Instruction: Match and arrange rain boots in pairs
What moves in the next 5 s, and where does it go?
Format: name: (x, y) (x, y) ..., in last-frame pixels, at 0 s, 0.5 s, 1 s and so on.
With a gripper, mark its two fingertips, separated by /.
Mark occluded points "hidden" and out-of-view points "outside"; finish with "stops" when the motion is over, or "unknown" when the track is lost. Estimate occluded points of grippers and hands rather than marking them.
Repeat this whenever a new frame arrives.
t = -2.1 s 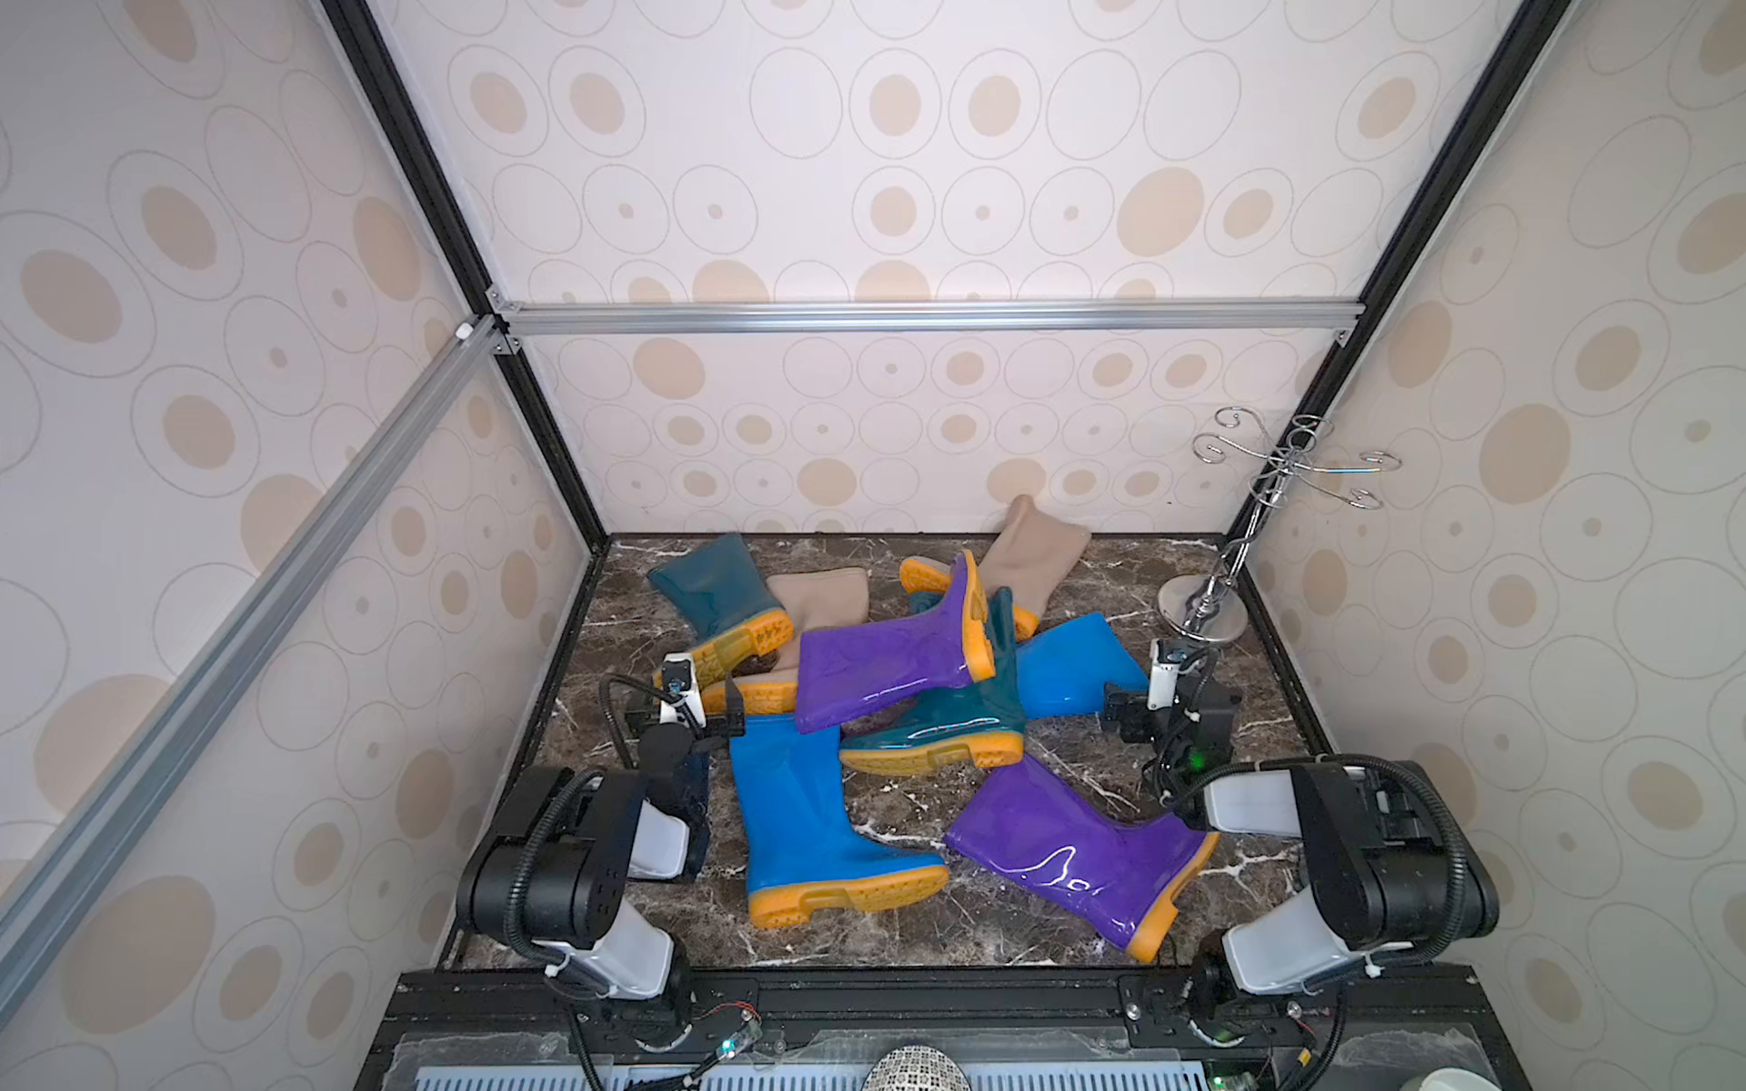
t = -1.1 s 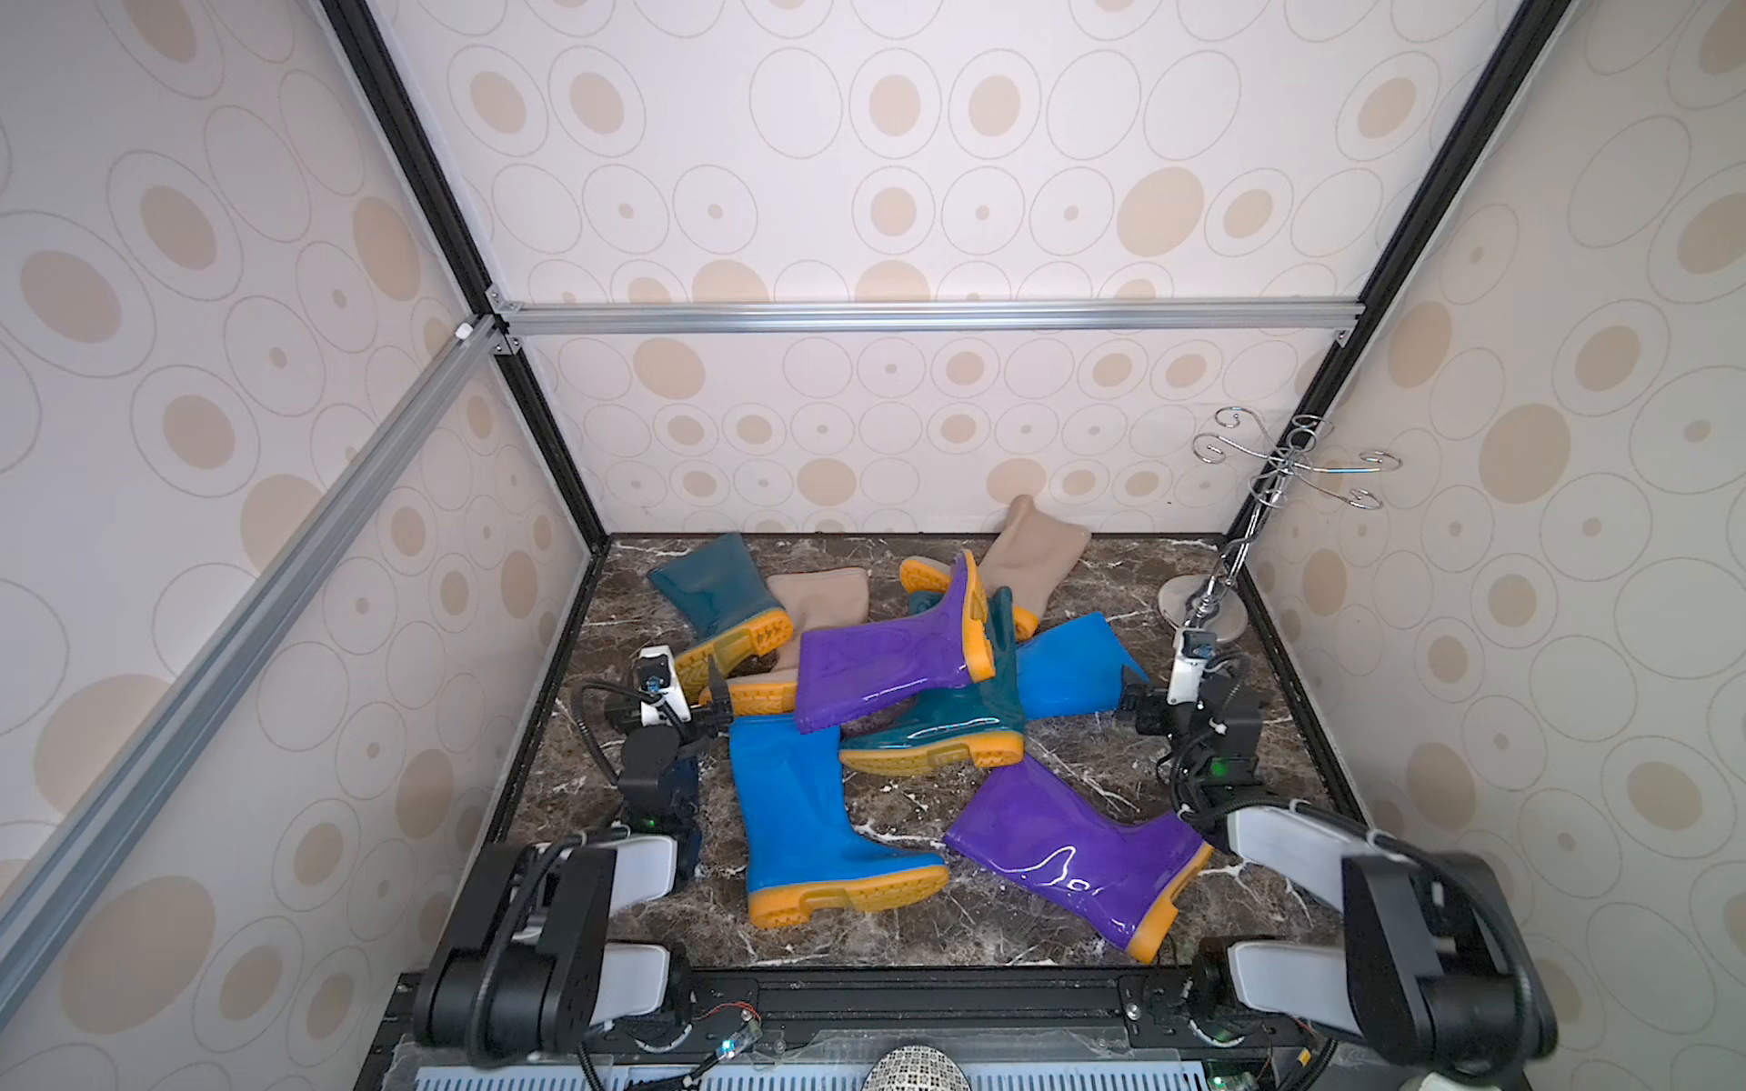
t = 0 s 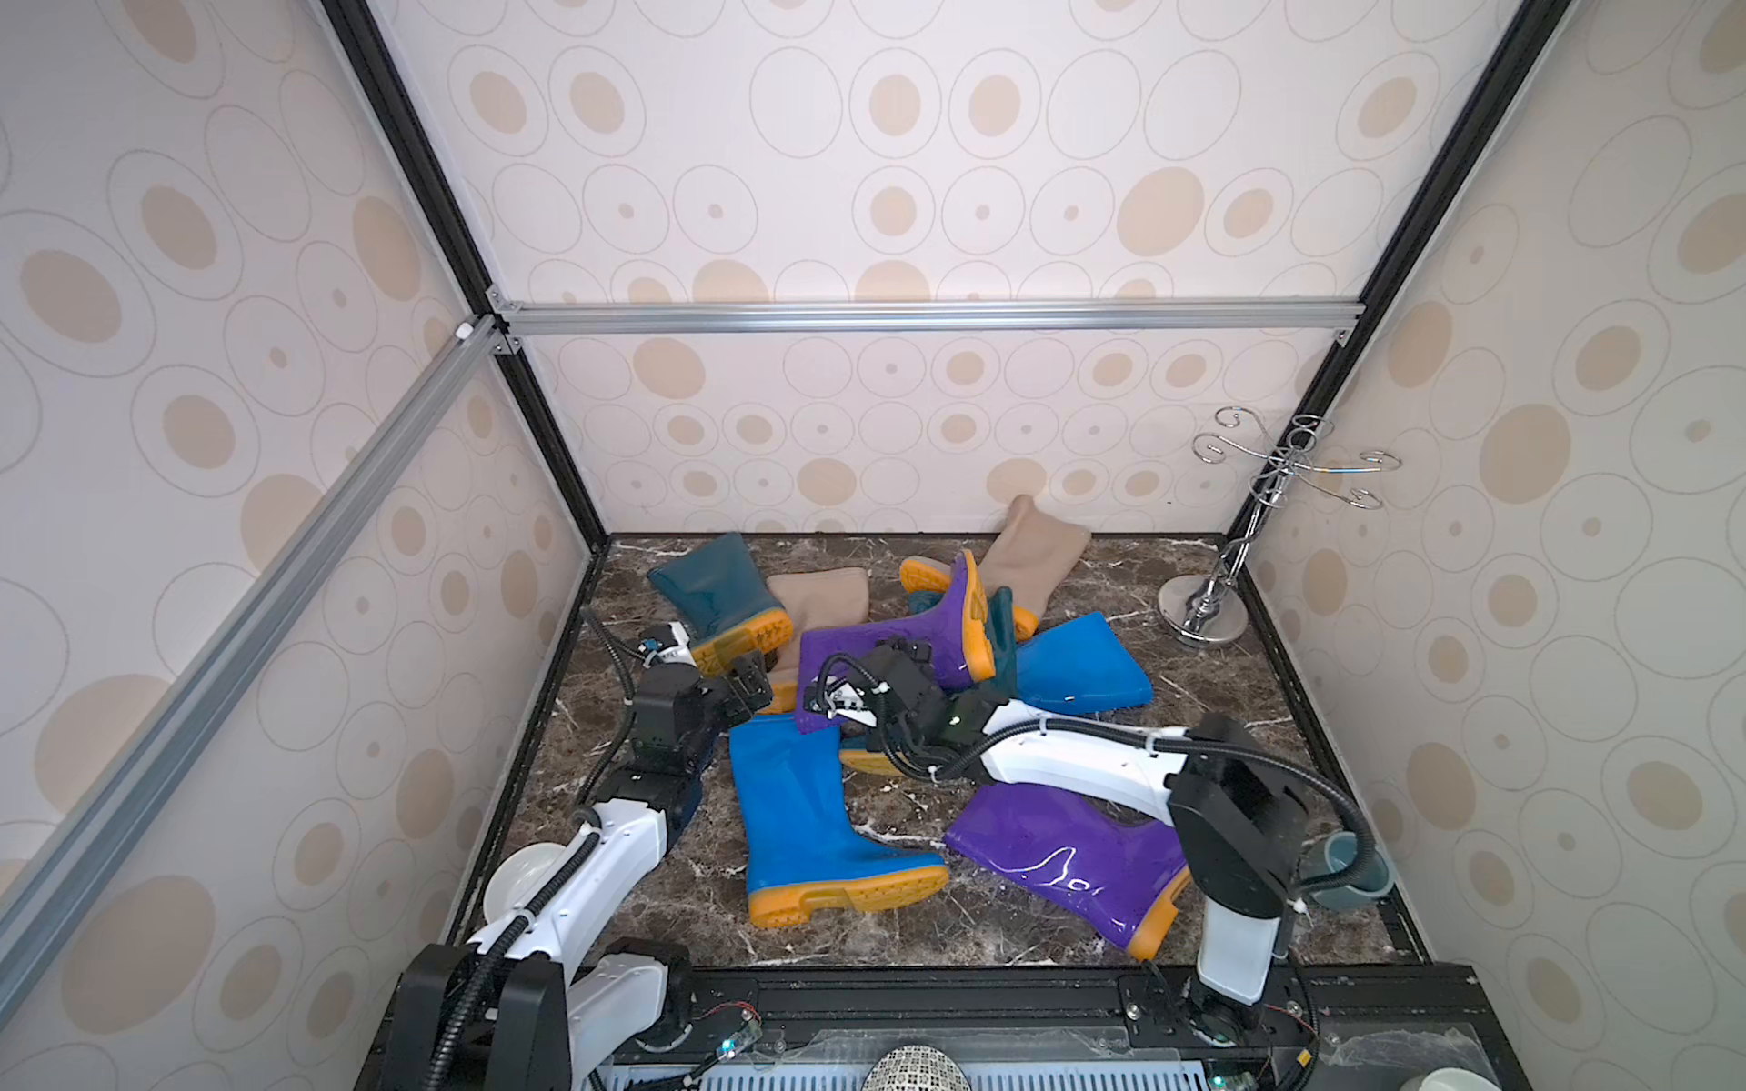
purple rain boot: (898, 655) (932, 632) (967, 609) (1001, 586) (1037, 585) (1072, 584) (1158, 609) (1207, 631) (1170, 621) (1135, 605) (1124, 586)
dark teal rain boot: (955, 712) (955, 712) (955, 712) (955, 712) (955, 712) (955, 712) (955, 712) (954, 711) (936, 708) (882, 704) (870, 706)
blue rain boot: (816, 832) (816, 832) (816, 832) (816, 832) (816, 832) (816, 832) (816, 832) (816, 832) (809, 838) (782, 864) (775, 876)
blue rain boot: (1050, 674) (1050, 674) (1050, 674) (1050, 674) (1050, 674) (1050, 674) (1050, 674) (1048, 674) (1025, 670) (966, 657) (966, 655)
left gripper: (756, 663)/(769, 696) (767, 636)/(778, 671) (778, 610)/(787, 646) (788, 584)/(797, 622) (846, 581)/(848, 619) (903, 578)/(900, 616) (1059, 625)/(1043, 667) (1134, 680)/(1096, 733) (1104, 671)/(1074, 714) (1032, 659)/(1002, 699) (1007, 652)/(979, 687)
right gripper: (810, 690)/(816, 717) (879, 656)/(890, 689) (947, 621)/(965, 661) (1015, 586)/(1039, 633) (1053, 585)/(1075, 634) (1091, 584)/(1110, 636) (1167, 617)/(1165, 671) (1202, 642)/(1192, 694) (1180, 631)/(1173, 684) (1147, 618)/(1145, 667) (1124, 600)/(1127, 649)

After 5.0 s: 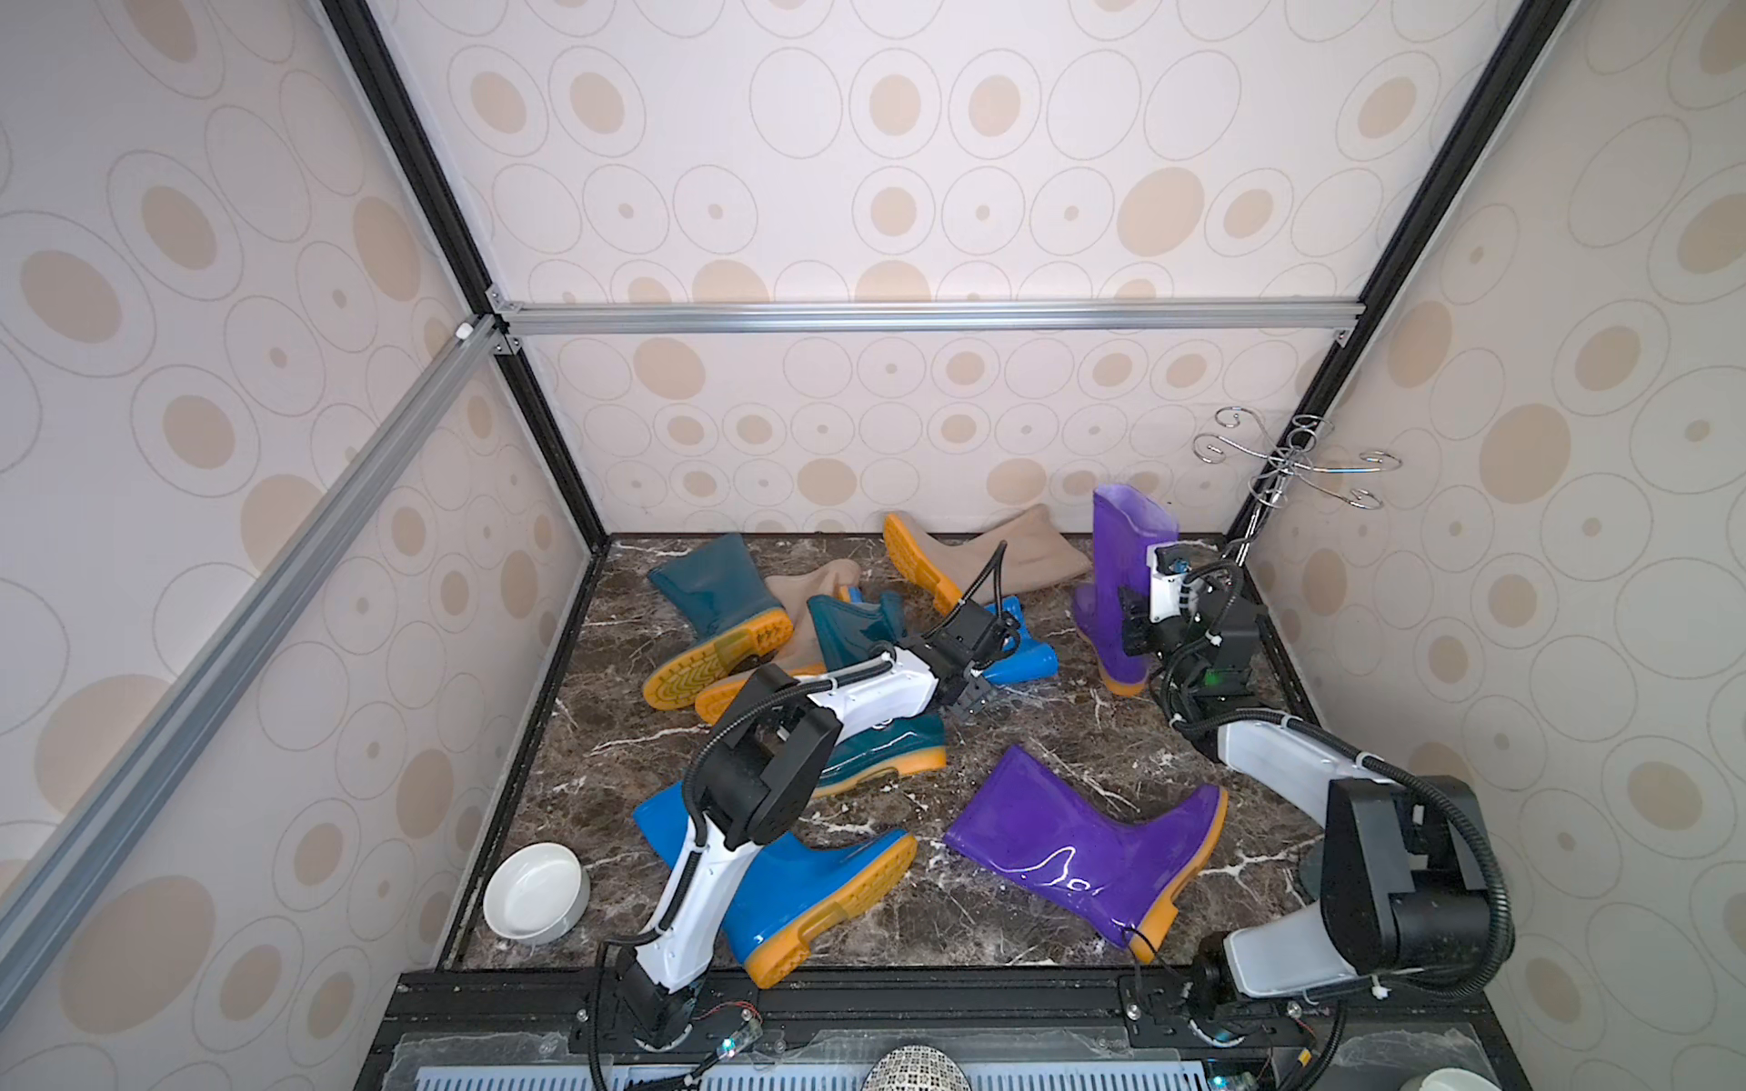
purple rain boot: (1088, 854) (1088, 854) (1088, 854) (1088, 854) (1088, 854) (1088, 854) (1101, 858) (1121, 865) (1127, 859) (1110, 832) (1072, 784)
blue rain boot: (966, 655) (985, 655) (990, 663) (993, 679) stops
left gripper: (1007, 652)/(979, 687) (1001, 657)/(971, 696) (1015, 676)/(977, 706) (1020, 728)/(990, 753) (1036, 759)/(1004, 782) (1032, 782)/(1001, 804) (1033, 779)/(1002, 802) (1045, 764)/(1012, 788) (1058, 745)/(1020, 766) (1048, 728)/(1009, 753) (1007, 695)/(973, 727)
right gripper: (1124, 600)/(1127, 649) (1127, 603)/(1132, 649) (1146, 614)/(1157, 657) (1138, 636)/(1149, 679) (1140, 671)/(1152, 716) (1137, 694)/(1152, 742) (1134, 704)/(1151, 753) (1132, 709)/(1151, 758) (1075, 755)/(1097, 785) (1048, 753)/(1094, 783) (1033, 723)/(1087, 756)

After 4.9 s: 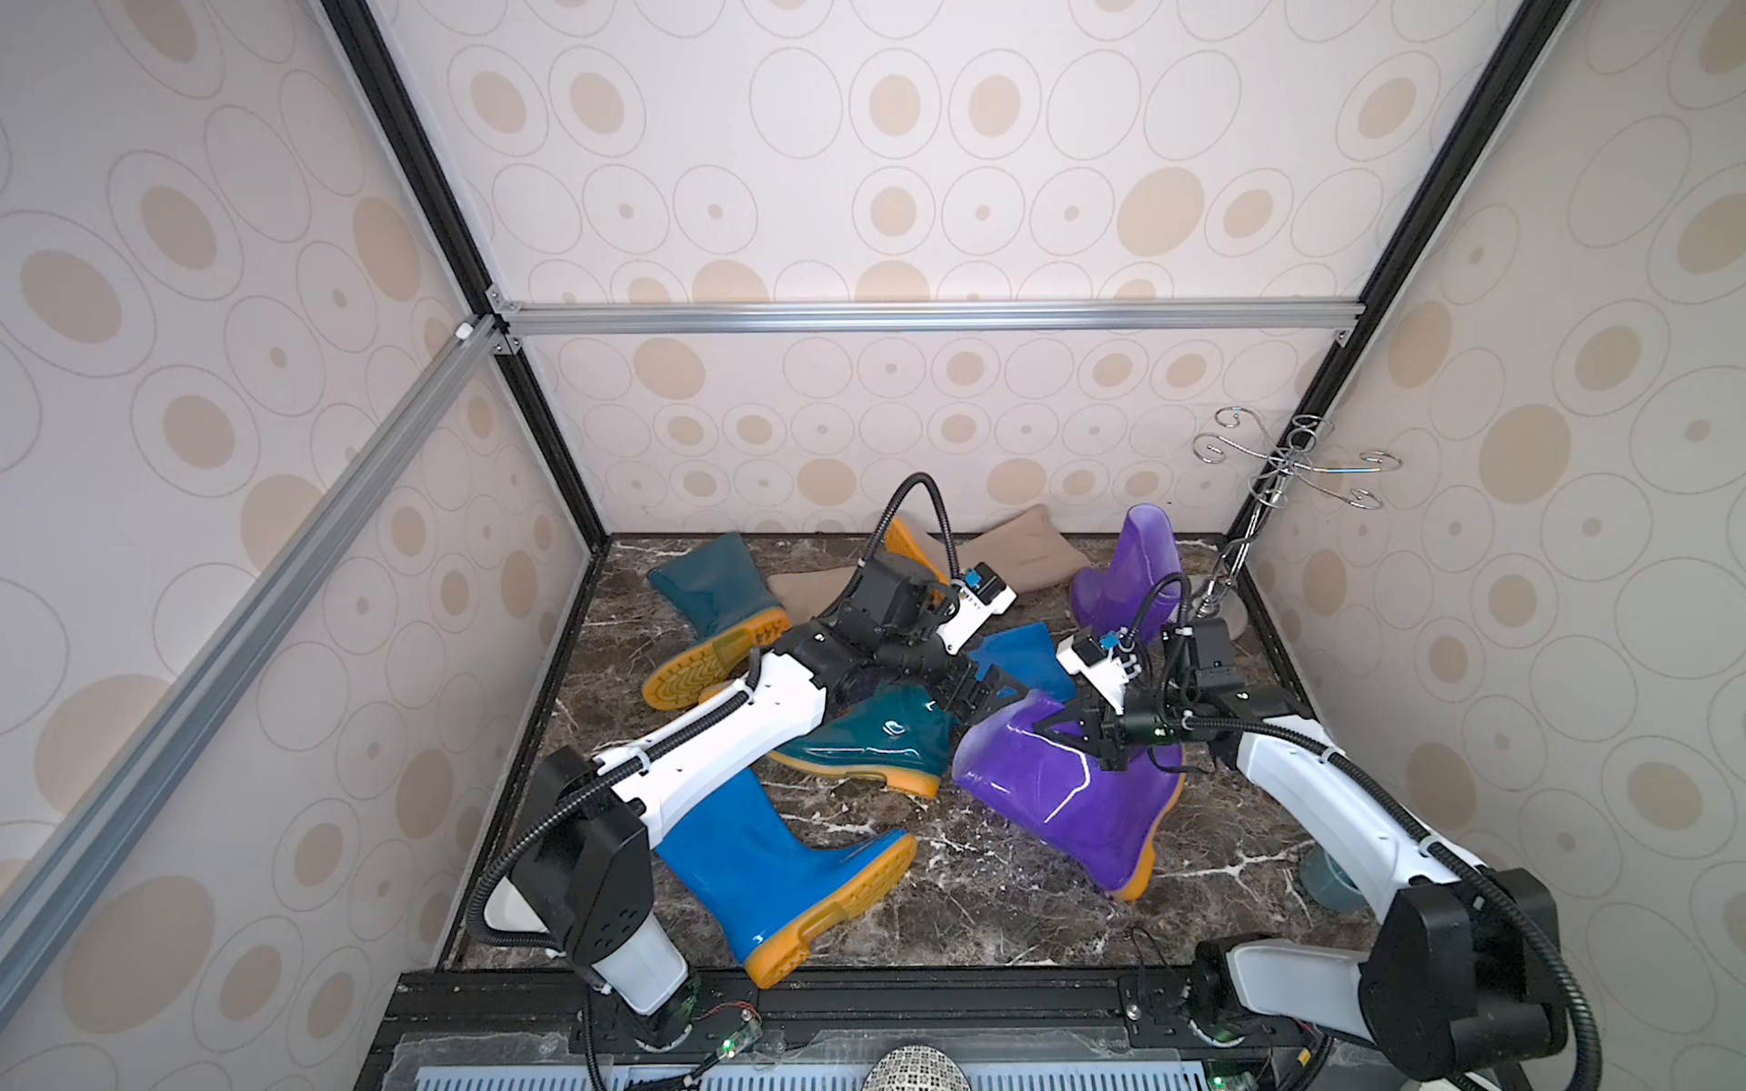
purple rain boot: (1127, 597) (1127, 597) (1127, 597) (1129, 597) (1143, 603) (1177, 620) (1195, 625) stops
purple rain boot: (1075, 788) (1058, 766) (1058, 742) (1081, 681) (1088, 642) (1103, 647) (1121, 655) (1139, 655) stops
left gripper: (1007, 687)/(974, 720) (1007, 728)/(969, 756) (1034, 715)/(982, 742) (1062, 650)/(1006, 680) (1083, 615)/(1027, 650) (1107, 620)/(1063, 651) (1132, 630)/(1094, 657) (1157, 607)/(1121, 640) (1117, 586)/(1087, 621) (1004, 607)/(980, 641) (922, 646)/(903, 682)
right gripper: (1034, 726)/(1088, 758) (1029, 712)/(1083, 745) (1113, 636)/(1132, 690) (1148, 647)/(1159, 695) (1155, 635)/(1164, 679) (1184, 643)/(1185, 689) (1198, 652)/(1192, 696) (1207, 621)/(1208, 676) (1181, 608)/(1199, 668) (1075, 615)/(1094, 669) (958, 630)/(963, 679)

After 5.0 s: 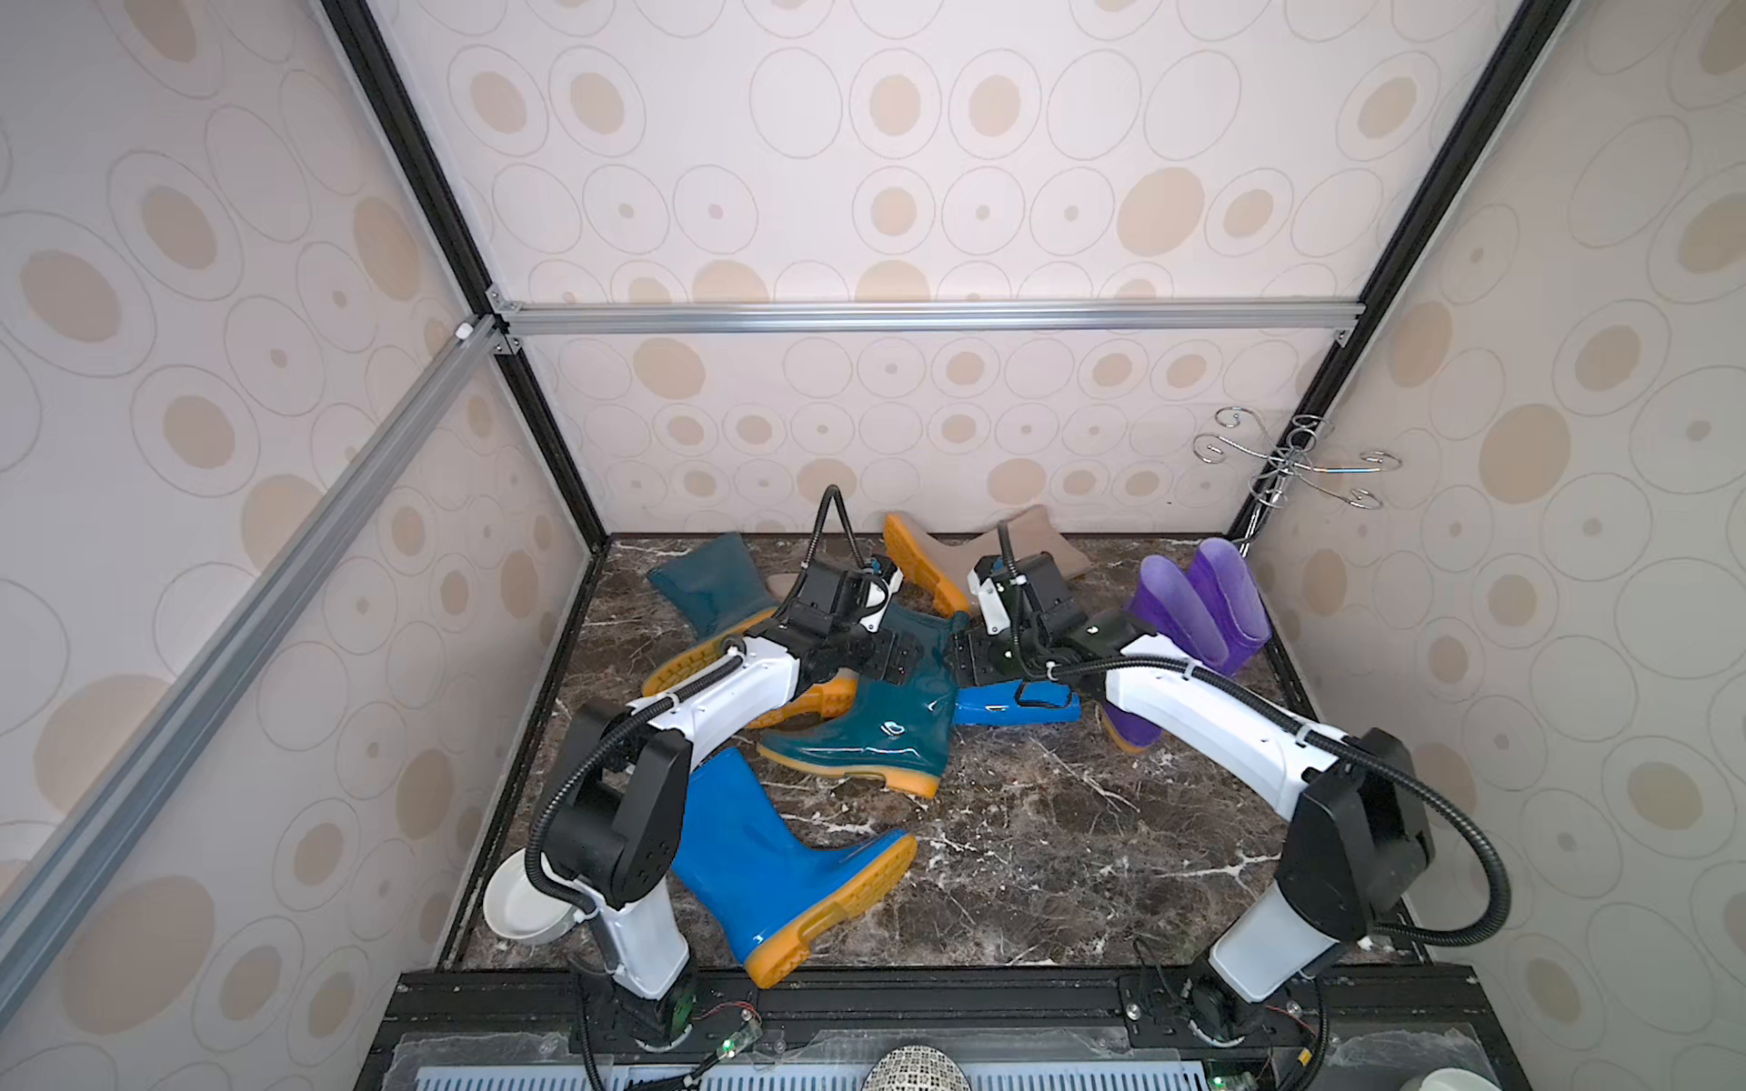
dark teal rain boot: (887, 715) (887, 715) (887, 715) (895, 709) (989, 653) (1018, 618) (1047, 578) (1071, 557) (1059, 546) (1081, 501) (1084, 471)
blue rain boot: (985, 679) (982, 679) (977, 679) (977, 679) (969, 682) (969, 682) (966, 678) (963, 676) (948, 669) (933, 639) (904, 604)
left gripper: (922, 646)/(903, 682) (906, 644)/(888, 681) (890, 641)/(874, 679) (898, 636)/(876, 671) (903, 605)/(886, 640) (932, 662)/(909, 693) (962, 716)/(932, 745) (991, 707)/(961, 747) (973, 696)/(945, 740) (931, 678)/(910, 719) (889, 643)/(877, 686)
right gripper: (958, 630)/(963, 679) (935, 648)/(944, 691) (923, 662)/(934, 700) (941, 657)/(952, 696) (1008, 606)/(1019, 657) (1033, 572)/(1039, 627) (1059, 533)/(1059, 593) (1077, 516)/(1071, 576) (1085, 505)/(1077, 565) (1111, 466)/(1096, 531) (1120, 434)/(1099, 500)

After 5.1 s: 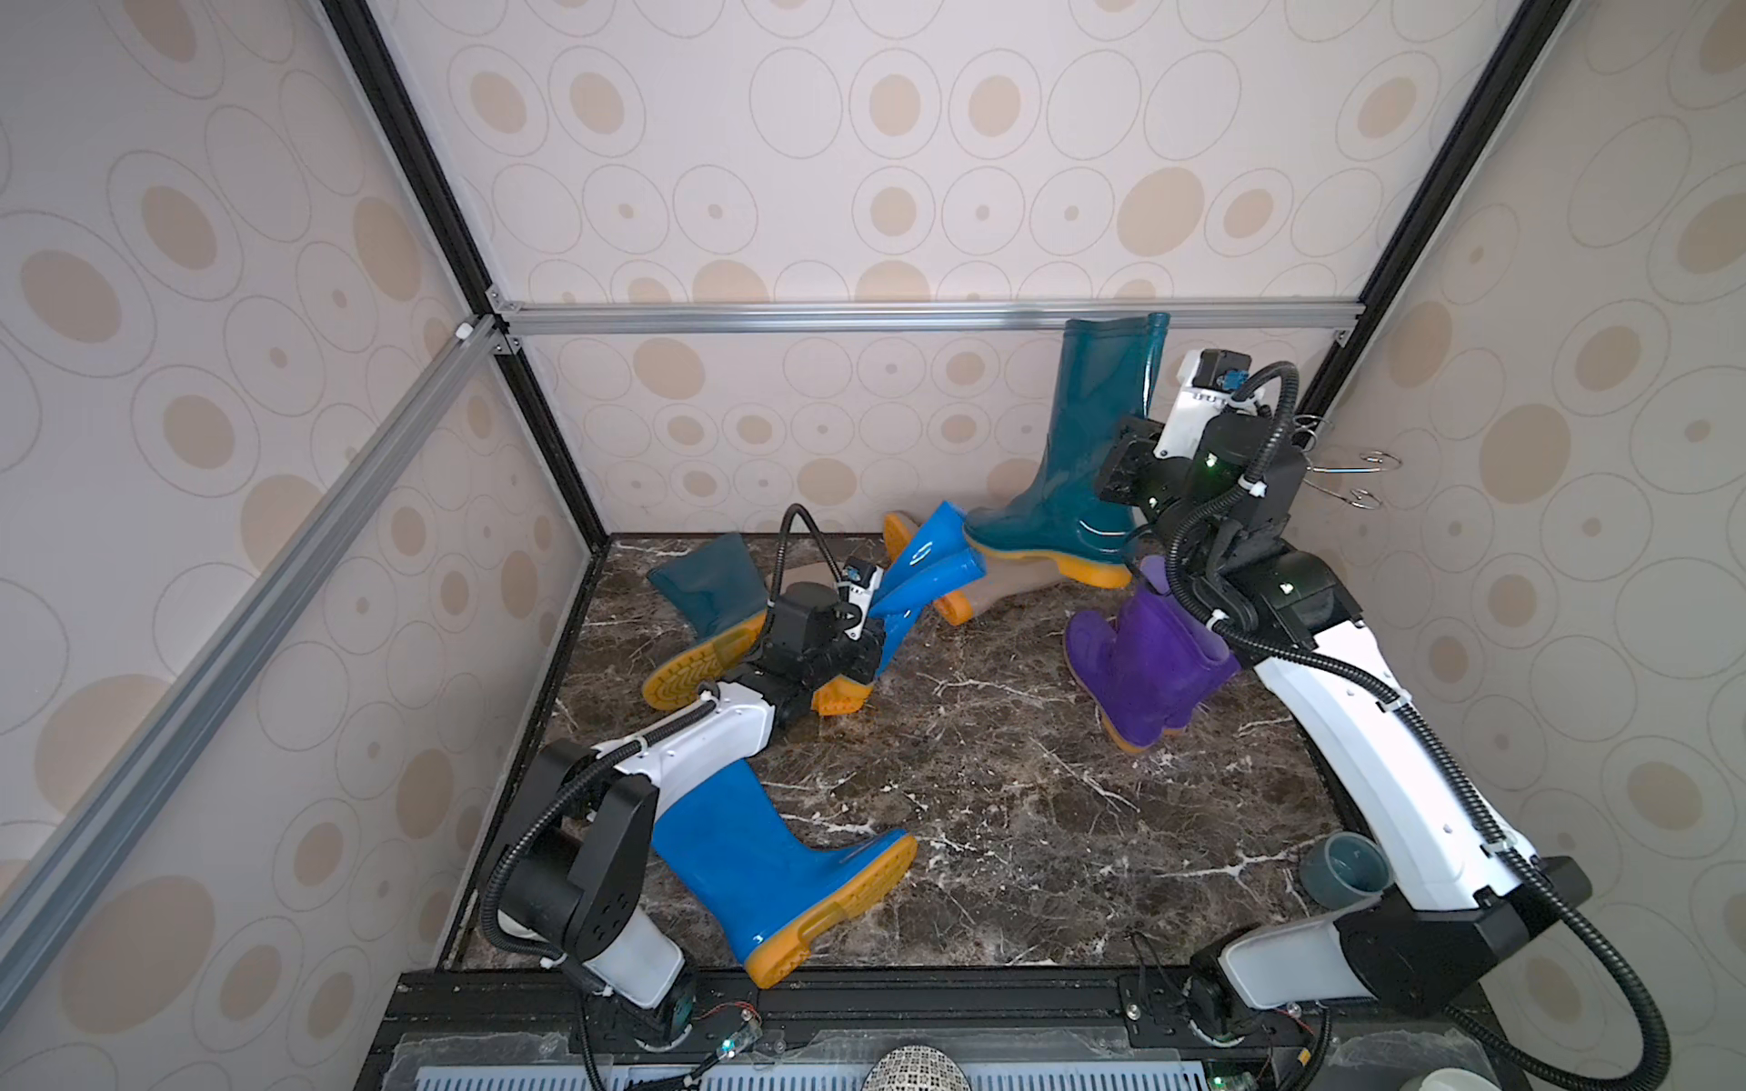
dark teal rain boot: (1083, 466) (1056, 475) (1049, 460) (1034, 518) (997, 592) (1021, 610) (1022, 642) stops
blue rain boot: (898, 597) (862, 576) (849, 536) (851, 510) (894, 554) (885, 552) (904, 574) (917, 588) stops
left gripper: (881, 636)/(870, 679) (843, 606)/(835, 655) (833, 564)/(822, 612) (848, 549)/(834, 590) (889, 586)/(873, 628) (893, 580)/(876, 621) (892, 564)/(877, 605) (863, 551)/(850, 589) (820, 545)/(808, 577) (799, 571)/(771, 596) (782, 563)/(752, 588)
right gripper: (1121, 428)/(1099, 494) (1097, 445)/(1072, 505) (1081, 431)/(1063, 487) (1050, 493)/(1039, 539) (999, 602)/(1000, 640) (1014, 640)/(1016, 678) (1022, 656)/(1025, 697) (1017, 640)/(1023, 684) (1003, 617)/(1014, 663) (987, 622)/(1003, 671) (988, 621)/(1004, 670)

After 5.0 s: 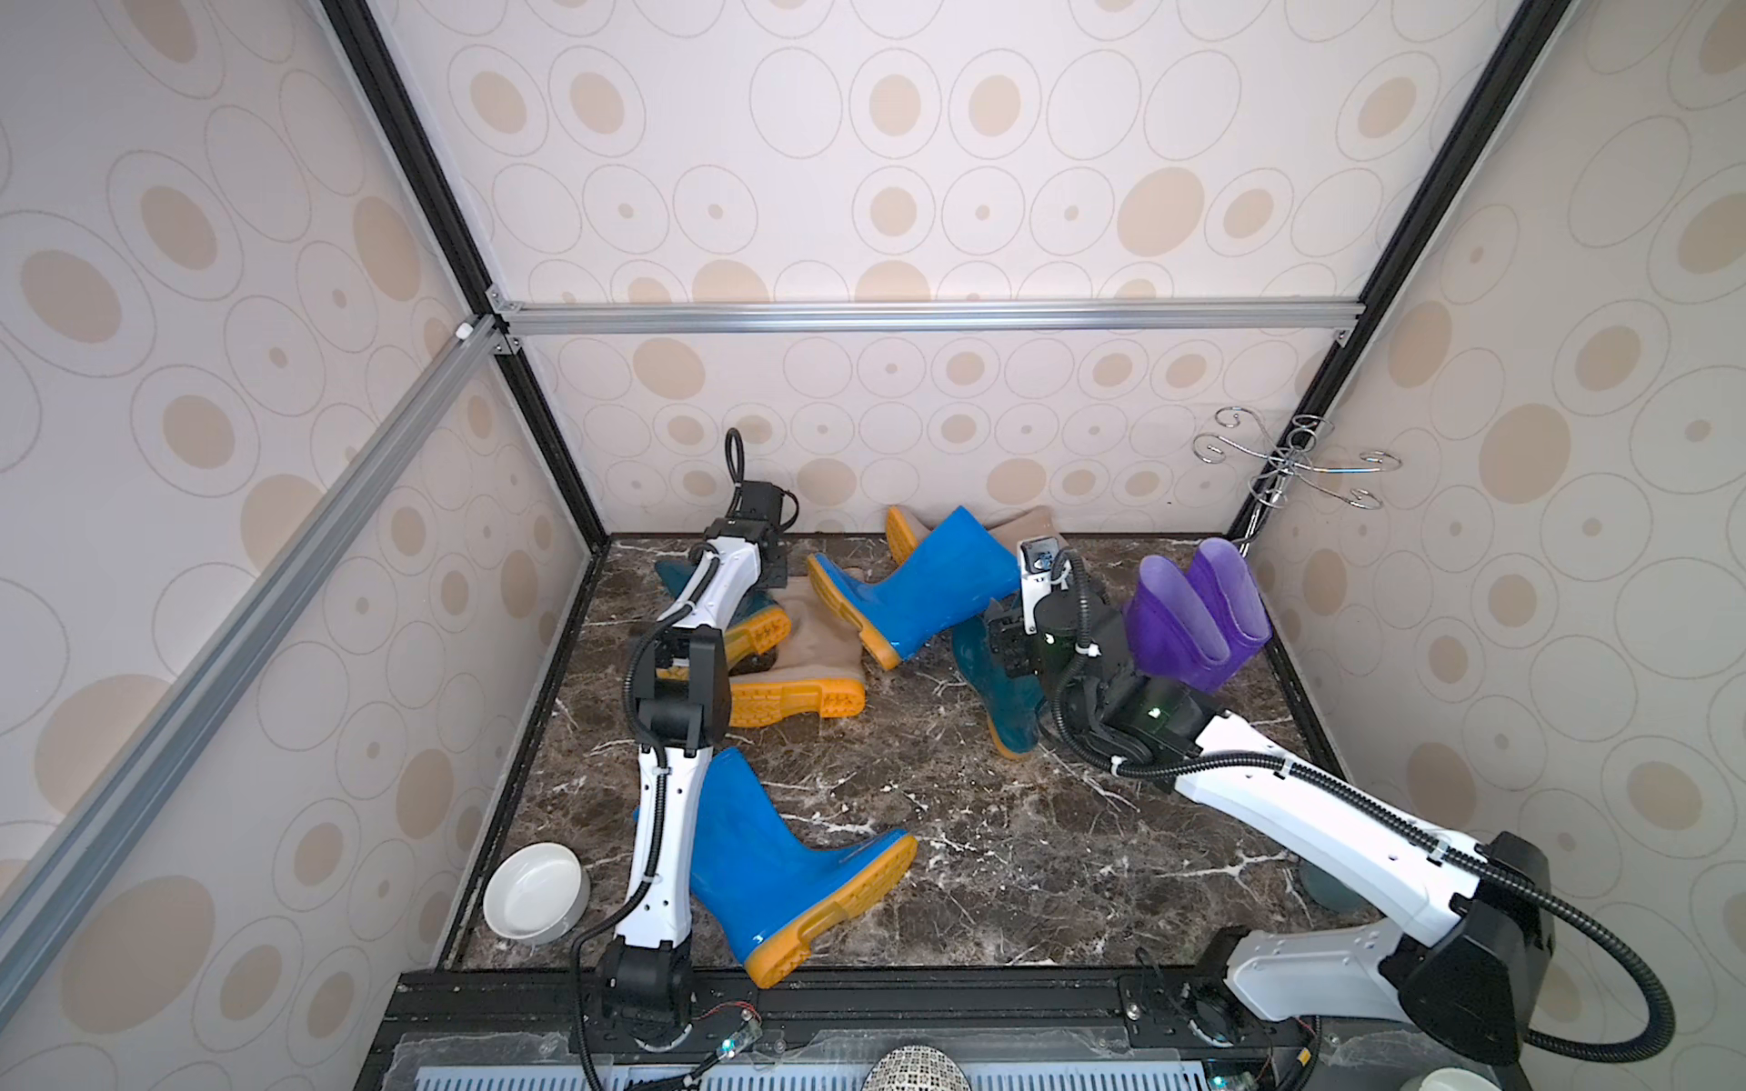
dark teal rain boot: (717, 616) (741, 608) (846, 599) (901, 579) (925, 601) (927, 611) (922, 630) (916, 650) (915, 674) (921, 678) (927, 685)
left gripper: (783, 565)/(753, 589) (787, 542)/(761, 574) (891, 546)/(867, 584) (925, 590)/(903, 630) (945, 631)/(921, 670) (955, 638)/(930, 679) (908, 551)/(903, 586) (919, 542)/(913, 578) (913, 557)/(907, 595) (917, 577)/(908, 615) (955, 584)/(944, 619)
right gripper: (985, 622)/(1001, 671) (1029, 608)/(1040, 657) (1050, 583)/(1056, 638) (1025, 558)/(1032, 614) (966, 515)/(968, 562) (966, 510)/(963, 559) (955, 548)/(955, 595) (941, 575)/(949, 621) (922, 610)/(944, 651) (940, 609)/(965, 653) (1031, 537)/(1050, 597)

